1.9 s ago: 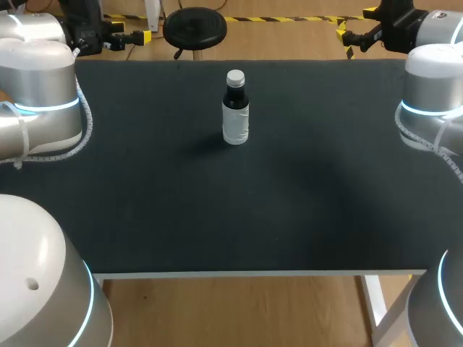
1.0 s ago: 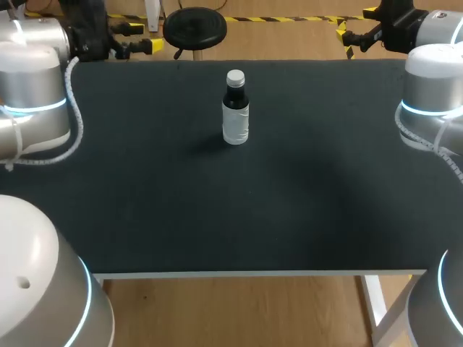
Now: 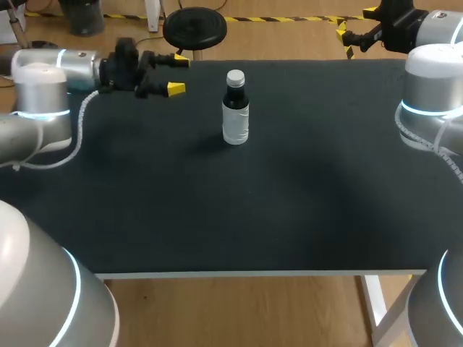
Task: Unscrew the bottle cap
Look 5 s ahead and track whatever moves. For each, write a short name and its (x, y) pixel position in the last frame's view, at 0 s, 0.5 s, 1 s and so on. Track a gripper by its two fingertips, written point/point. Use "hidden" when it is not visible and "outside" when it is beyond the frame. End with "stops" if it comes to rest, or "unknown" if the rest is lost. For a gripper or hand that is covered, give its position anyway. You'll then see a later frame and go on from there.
dark bottle with white label: (236, 112) (236, 112) (236, 112) (236, 112) (236, 112) (236, 112) (236, 112) (237, 111) (234, 107) (225, 101) (223, 102)
white bottle cap: (236, 78) (236, 78) (236, 78) (236, 78) (236, 78) (236, 78) (236, 78) (237, 76) (234, 73) (224, 68) (221, 68)
robot's left gripper: (189, 62)/(185, 83) (209, 69)/(200, 90) (224, 75)/(212, 94) (235, 75)/(223, 94) (242, 75)/(229, 95) (249, 77)/(235, 96) (251, 77)/(236, 96) (247, 81)/(239, 91) (243, 78)/(237, 87) (233, 72)/(226, 82) (230, 73)/(223, 82)

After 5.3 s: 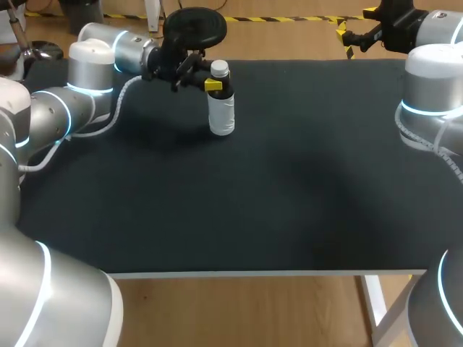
robot's right gripper: (336, 32)/(360, 14) (336, 32)/(360, 14) (336, 32)/(360, 14) (336, 32)/(360, 14) (330, 31)/(353, 14) (299, 36)/(322, 19) (259, 64)/(281, 44) (236, 69)/(259, 51) (221, 72)/(244, 55) (209, 72)/(232, 56) (204, 72)/(227, 57)

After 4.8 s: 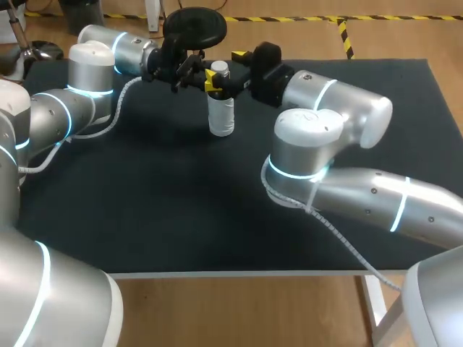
robot's right gripper: (206, 72)/(228, 56) (202, 73)/(224, 58) (200, 71)/(220, 58) (206, 66)/(215, 60) (207, 66)/(216, 59) (214, 66)/(218, 59) (213, 70)/(213, 63) (214, 72)/(209, 64) (215, 72)/(209, 66) (230, 65)/(215, 51) (242, 55)/(228, 38)

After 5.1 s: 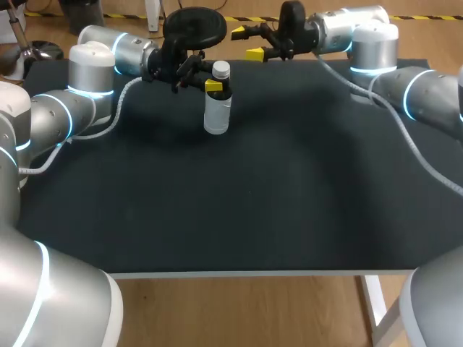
robot's right gripper: (244, 54)/(230, 37) (249, 54)/(235, 35) (246, 55)/(236, 40) (236, 57)/(233, 41) (221, 63)/(229, 45) (211, 67)/(229, 49) (206, 67)/(229, 51) (204, 67)/(227, 55) (208, 65)/(220, 59) (206, 64)/(216, 57) (213, 68)/(217, 61)

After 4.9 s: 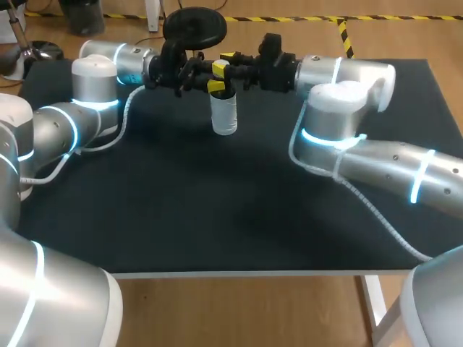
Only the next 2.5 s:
white bottle cap: (221, 69) (222, 70) (222, 71) (223, 70) (225, 61) (228, 53)
robot's right gripper: (211, 67)/(217, 60) (216, 73)/(216, 64) (217, 75)/(212, 67) (219, 73)/(212, 67) (222, 65)/(215, 58) (238, 55)/(233, 48)

